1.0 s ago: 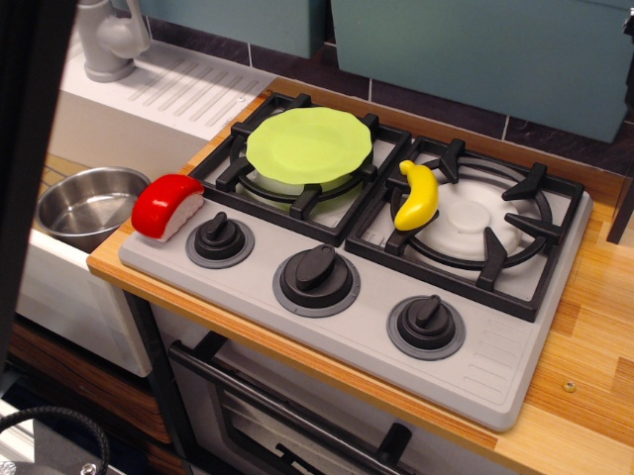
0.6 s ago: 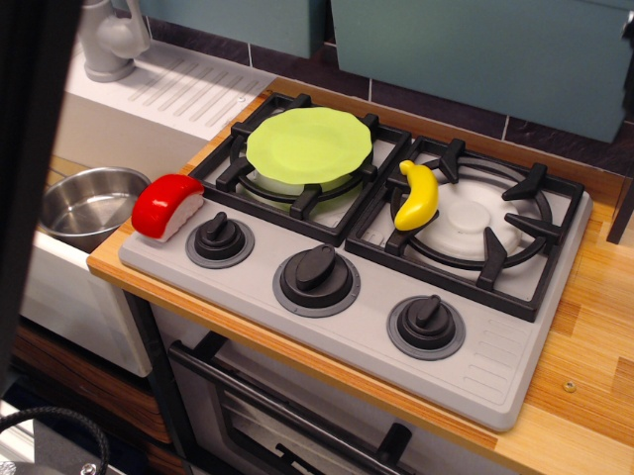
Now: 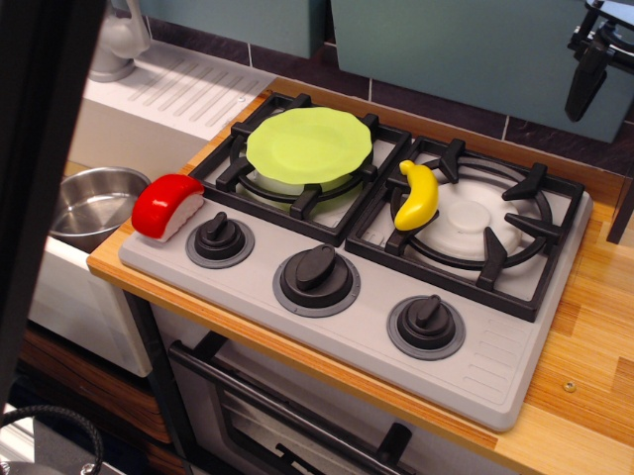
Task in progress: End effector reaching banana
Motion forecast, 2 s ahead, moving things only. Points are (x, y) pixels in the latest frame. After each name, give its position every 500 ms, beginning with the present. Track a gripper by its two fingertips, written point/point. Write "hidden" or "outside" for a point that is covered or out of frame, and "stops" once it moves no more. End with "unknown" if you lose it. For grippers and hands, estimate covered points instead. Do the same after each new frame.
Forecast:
black robot gripper: (573, 120)/(632, 158) (551, 98)/(622, 137) (478, 89)/(564, 129) (440, 117)/(523, 156) (401, 143)/(479, 179)

